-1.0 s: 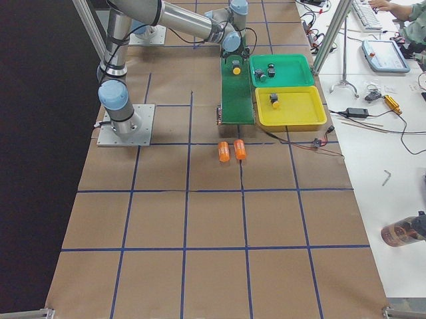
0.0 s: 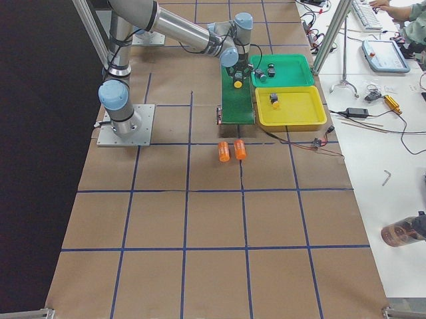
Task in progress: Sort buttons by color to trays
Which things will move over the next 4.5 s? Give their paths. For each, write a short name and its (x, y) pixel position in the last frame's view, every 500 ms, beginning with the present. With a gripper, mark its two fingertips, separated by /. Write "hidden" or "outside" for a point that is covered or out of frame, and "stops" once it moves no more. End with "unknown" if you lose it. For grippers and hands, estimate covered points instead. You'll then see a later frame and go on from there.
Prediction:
yellow push button with black body: (238, 81) (252, 86) (267, 91) (272, 99) (269, 107) stops
robot's right gripper: (233, 81)/(242, 82) (239, 84)/(246, 84) (258, 88)/(267, 87) (274, 98)/(282, 97) (264, 106)/(274, 106) (265, 96)/(283, 96) (258, 74)/(276, 80) (243, 60)/(249, 73) (239, 49)/(238, 62) (238, 46)/(237, 59)

